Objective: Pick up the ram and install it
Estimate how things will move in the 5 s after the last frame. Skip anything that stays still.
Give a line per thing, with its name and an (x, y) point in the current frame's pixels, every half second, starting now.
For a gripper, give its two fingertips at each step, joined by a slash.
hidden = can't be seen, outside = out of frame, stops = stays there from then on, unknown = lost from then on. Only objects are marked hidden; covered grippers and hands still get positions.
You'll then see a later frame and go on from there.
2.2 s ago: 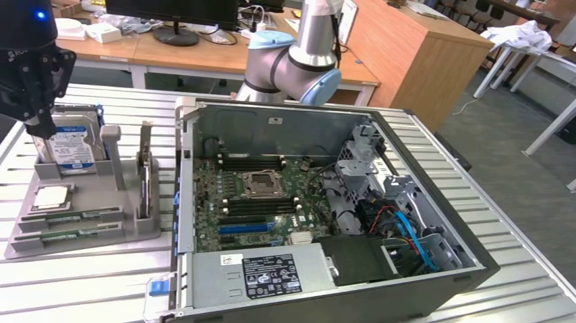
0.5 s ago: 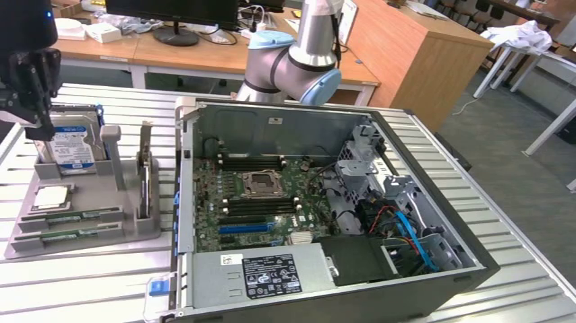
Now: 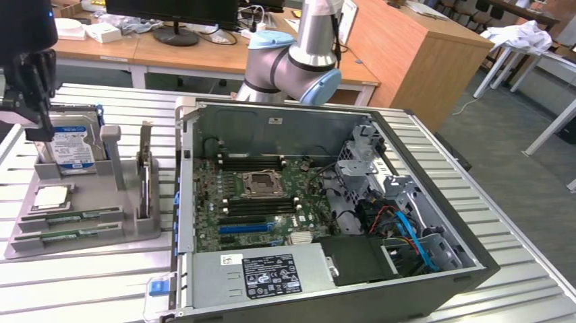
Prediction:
gripper: (42, 138)/(42, 138) (42, 139)/(42, 139) (42, 139)/(42, 139) (44, 135)/(41, 143) (45, 131)/(39, 147) (47, 133)/(41, 150) (49, 139)/(43, 155) (50, 145)/(44, 162) (53, 152)/(47, 169) (56, 158)/(51, 175) (58, 163)/(53, 180)

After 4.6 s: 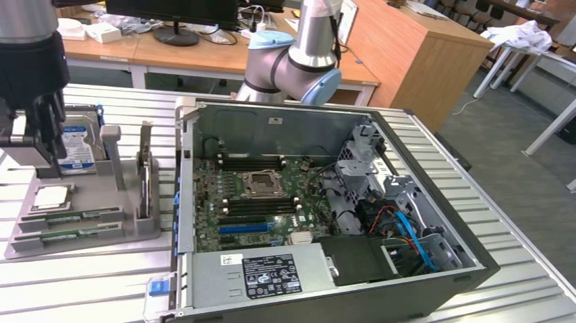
gripper: (57, 159)/(51, 176) (58, 164)/(53, 181) (60, 168)/(55, 185) (62, 173)/(57, 190) (67, 178)/(62, 195) (71, 182)/(67, 199) (74, 186)/(70, 203) (76, 190)/(72, 207) (78, 194)/(74, 211) (79, 198)/(76, 215) (81, 202)/(78, 219)

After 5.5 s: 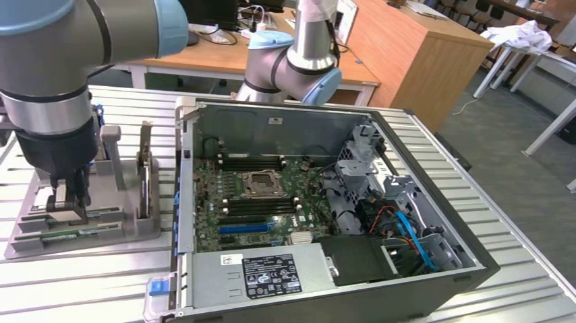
gripper: (82, 206)/(79, 223) (84, 210)/(81, 227) (85, 214)/(82, 231) (86, 218)/(83, 235) (87, 221)/(84, 238) (87, 221)/(84, 238) (85, 222)/(83, 239) (86, 223)/(83, 240) (86, 223)/(83, 240) (85, 227)/(84, 236) (85, 231)/(85, 232)

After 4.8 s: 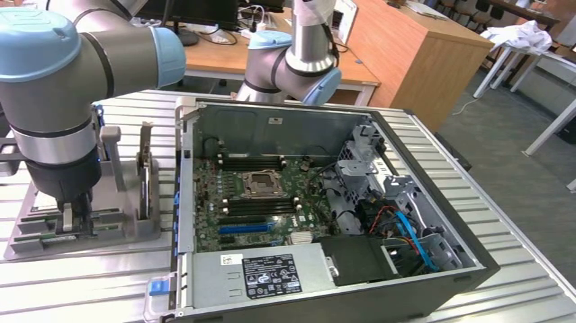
green RAM stick: (68, 236) (68, 236) (67, 231) (65, 223) (59, 215) (55, 203) (55, 195) (61, 182) (69, 170) (84, 156) (98, 142)
gripper: (85, 231)/(84, 232) (85, 231)/(85, 232) (83, 227)/(83, 228) (80, 218)/(80, 219) (77, 209)/(77, 210) (75, 199)/(74, 200) (76, 188)/(76, 189) (82, 177)/(82, 178) (92, 165)/(92, 166) (105, 152)/(105, 153) (119, 138)/(119, 139)

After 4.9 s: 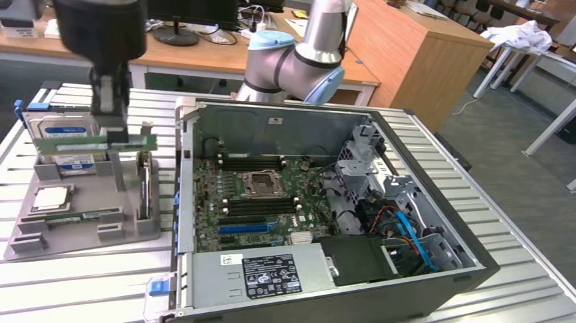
green RAM stick: (95, 144) (108, 134) (129, 132) (148, 131) (170, 131) (188, 132) (203, 131) (213, 130) (222, 128) (232, 126) (242, 125)
gripper: (117, 141)/(116, 142) (132, 128)/(132, 129) (152, 125)/(152, 126) (170, 126)/(170, 126) (188, 126)/(189, 127) (206, 127)/(206, 128) (222, 127)/(223, 128) (234, 125)/(234, 125) (243, 122)/(244, 122) (254, 121)/(255, 122) (259, 120)/(259, 121)

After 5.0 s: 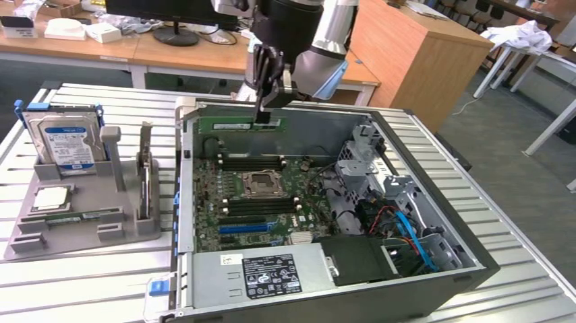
green RAM stick: (242, 125) (248, 123) (254, 122) (258, 121) (262, 121) (267, 120) (270, 119) stops
gripper: (259, 120)/(259, 121) (264, 119)/(264, 119) (269, 118)/(270, 119) (272, 118)/(272, 119) (277, 118)/(277, 118) (281, 116)/(281, 117) (287, 116)/(287, 117) stops

